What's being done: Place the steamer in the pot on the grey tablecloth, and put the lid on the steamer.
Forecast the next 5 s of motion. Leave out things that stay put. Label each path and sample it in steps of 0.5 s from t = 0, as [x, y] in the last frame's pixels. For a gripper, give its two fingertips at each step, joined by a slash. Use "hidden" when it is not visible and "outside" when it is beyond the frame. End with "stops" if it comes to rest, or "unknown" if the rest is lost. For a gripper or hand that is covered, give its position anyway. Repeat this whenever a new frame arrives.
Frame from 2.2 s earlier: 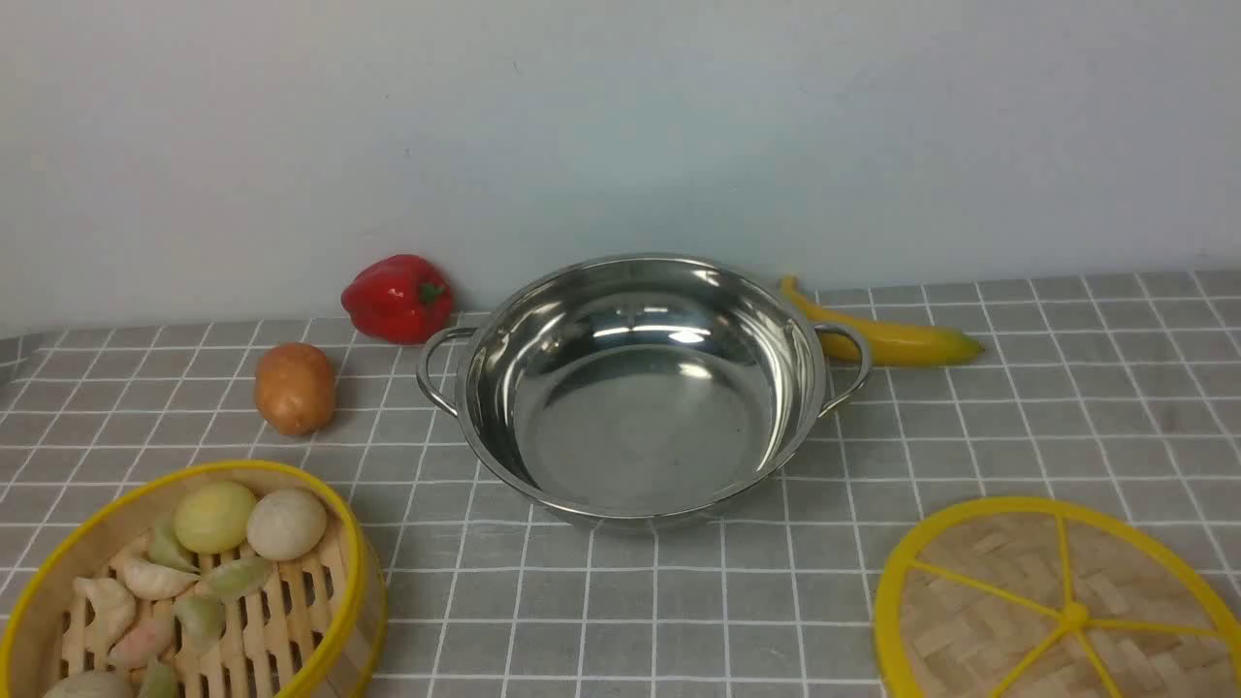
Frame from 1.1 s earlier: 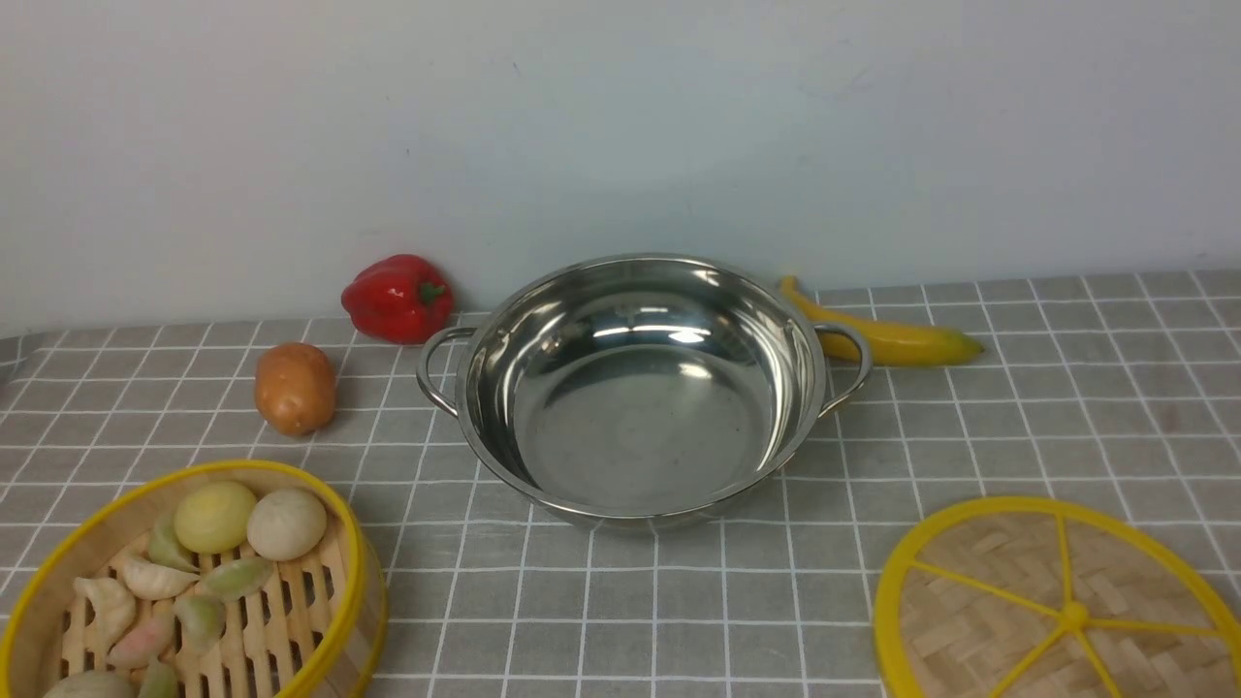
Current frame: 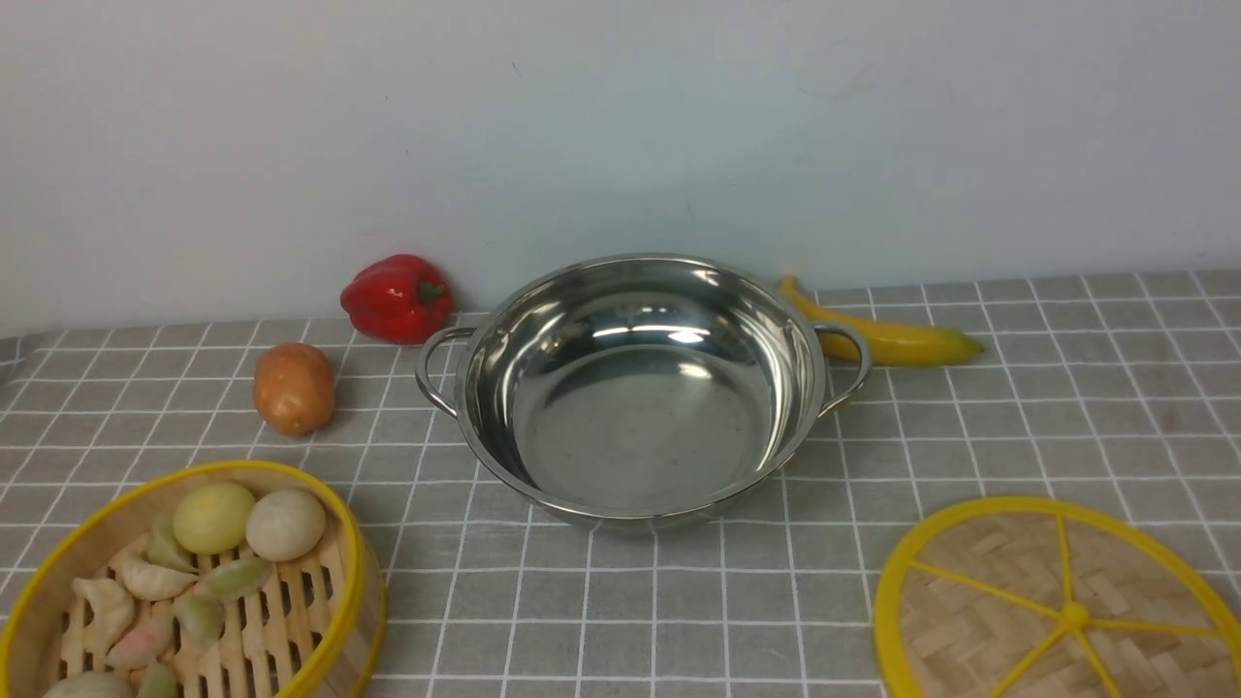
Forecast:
yellow-rimmed bamboo steamer with dumplings: [192, 618] [192, 618] [192, 618] [192, 618] [192, 618] [188, 622] [178, 632] [212, 501] [401, 353] [558, 331] [612, 361]
robot's left gripper: outside [48, 671]/outside [170, 681]/outside [235, 661]/outside outside outside outside [290, 538]/[295, 540] [521, 375]/[524, 378] [616, 395]/[618, 399] [665, 429]/[666, 433]

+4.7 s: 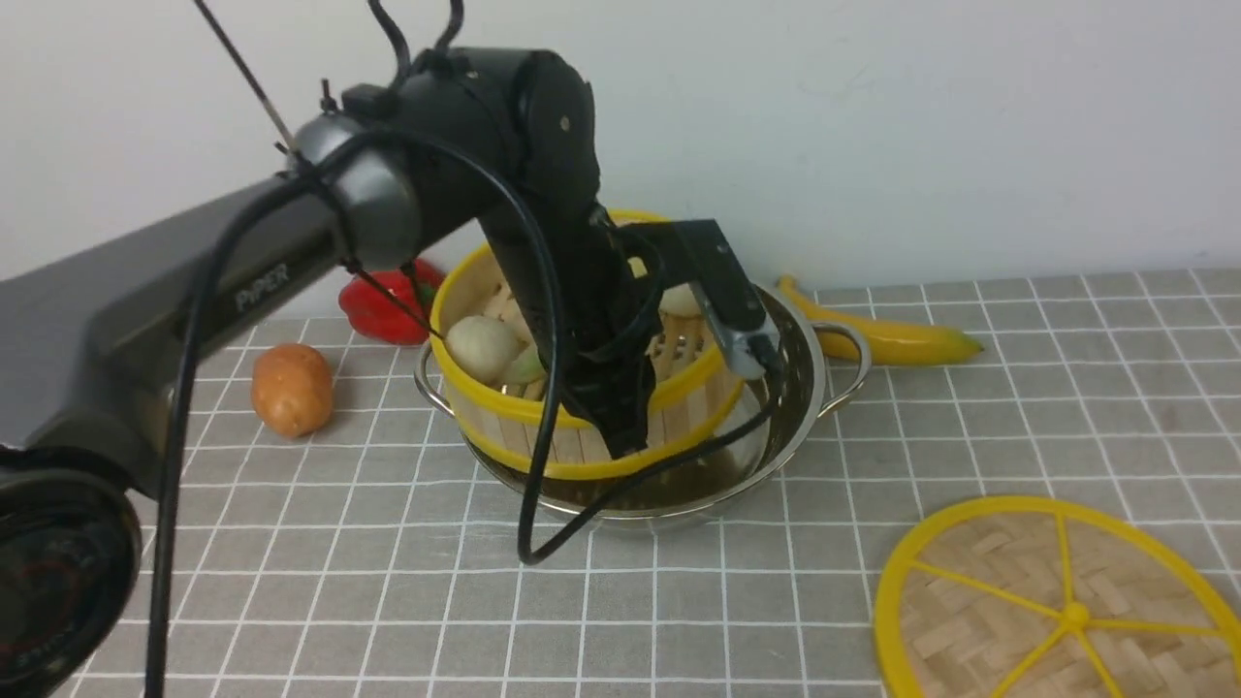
yellow-rimmed bamboo steamer with dumplings: [589, 347] [626, 370] [632, 385] [638, 394] stops
robot's left gripper: [630, 428]/[631, 432] [665, 452]/[666, 456] [676, 453]/[677, 457] [660, 433]/[676, 488] [593, 270]/[629, 346] [519, 63]/[537, 81] [350, 107]/[350, 107] [24, 558]/[29, 558] outside outside outside

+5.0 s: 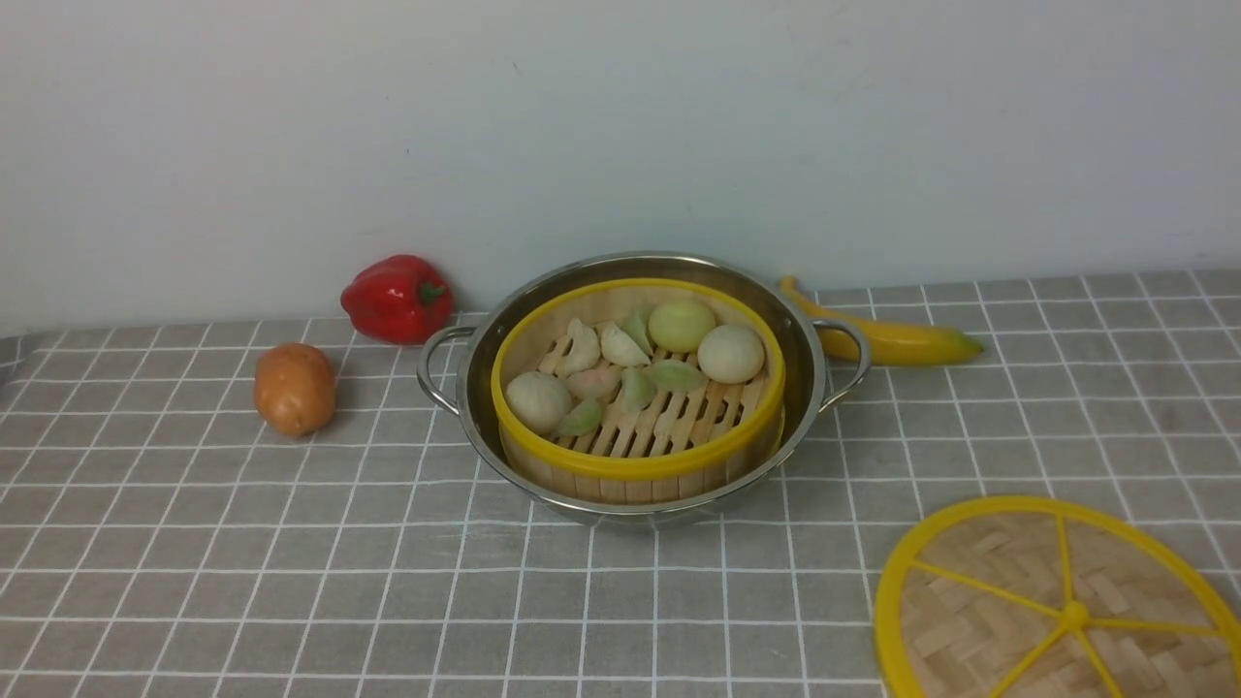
yellow-rimmed woven bamboo lid: [1068, 630] [1068, 630] [1068, 630] [1068, 630] [1068, 630] [1068, 630] [1068, 630] [1053, 567] [938, 418] [764, 239] [728, 269]
robot's right gripper: outside outside outside outside [1122, 518]/[1159, 504] [1068, 609]/[1103, 597] [1066, 630]/[1100, 618] [1073, 620]/[1094, 613] [1037, 321]/[1060, 313] [798, 219]/[814, 204] [688, 282]/[701, 267]

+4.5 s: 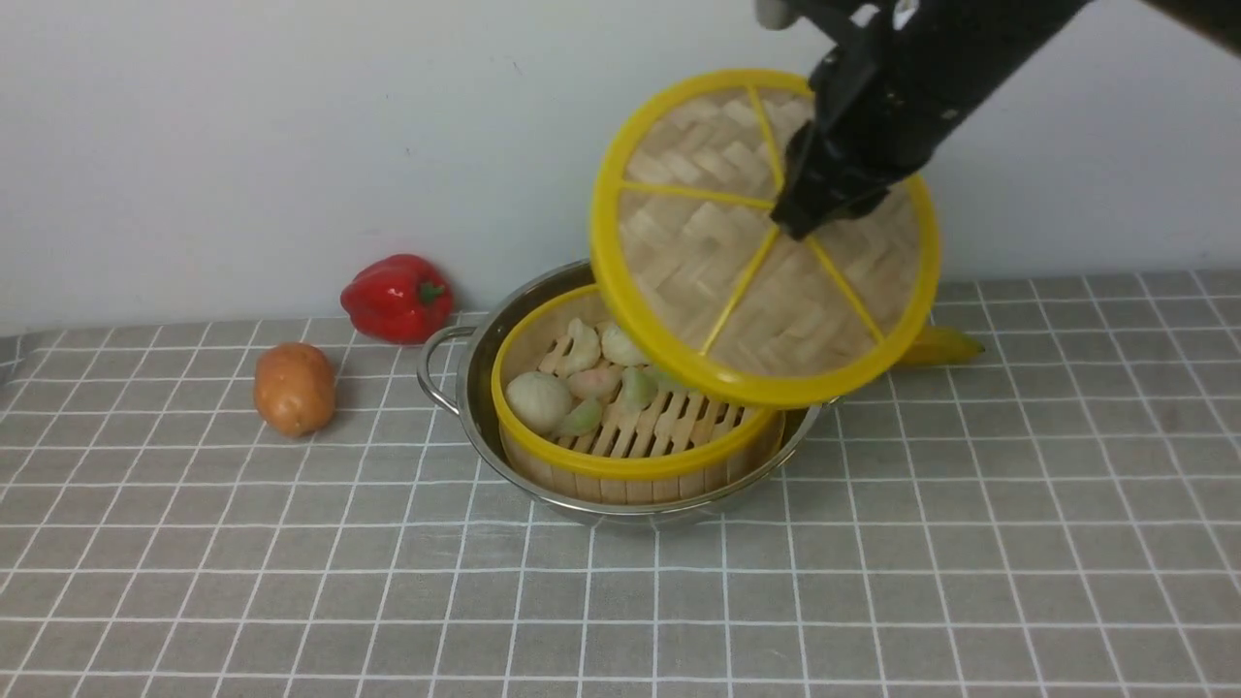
yellow-rimmed woven bamboo lid: [764, 239] [728, 269] [692, 299] [655, 330] [651, 323] [647, 323] [643, 337] [638, 343] stops
robot's right gripper: [798, 219]/[814, 204] [688, 282]/[701, 267] [683, 303]/[695, 287] [675, 312]/[685, 295] [670, 304]/[677, 285] [662, 295]/[668, 276] [654, 314]/[659, 295] [645, 313]/[647, 293] [639, 307]/[641, 287] [633, 317]/[635, 298] [635, 324]/[638, 304]

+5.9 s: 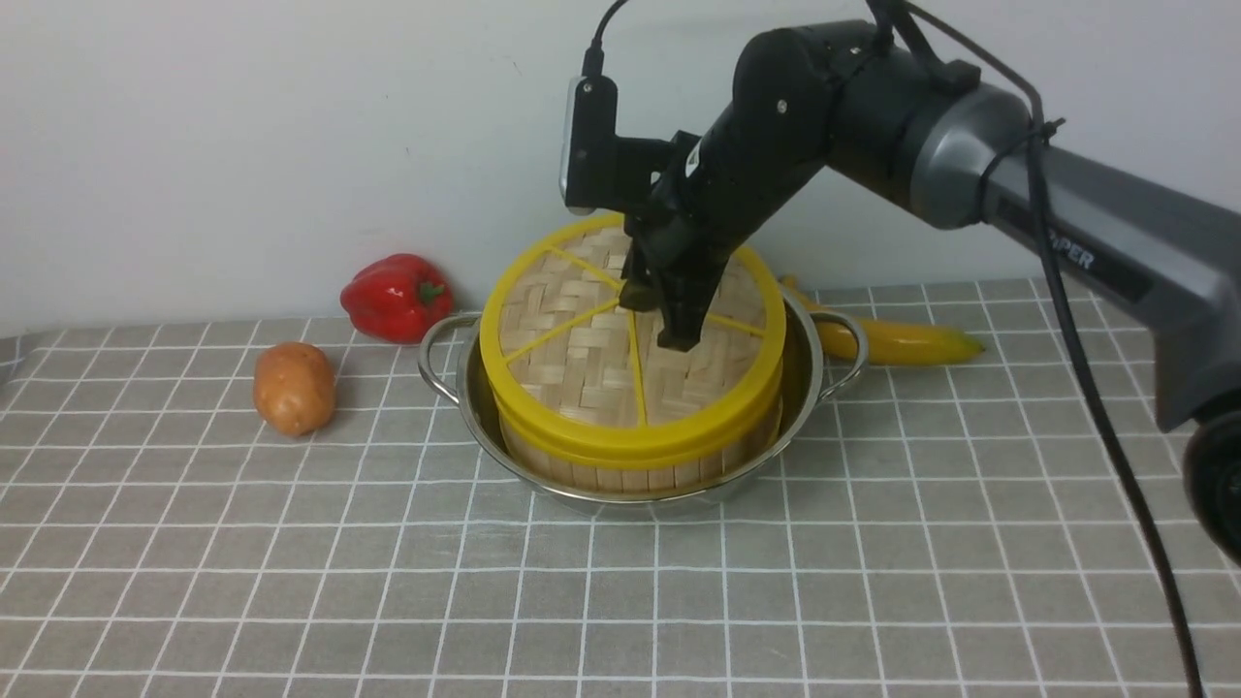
robot's right gripper: [634, 301]/[637, 281] [637, 304]/[640, 284] [636, 302]/[640, 278] [639, 290]/[646, 255] [733, 68]/[733, 68] outside [941, 194]/[946, 191] outside outside outside outside

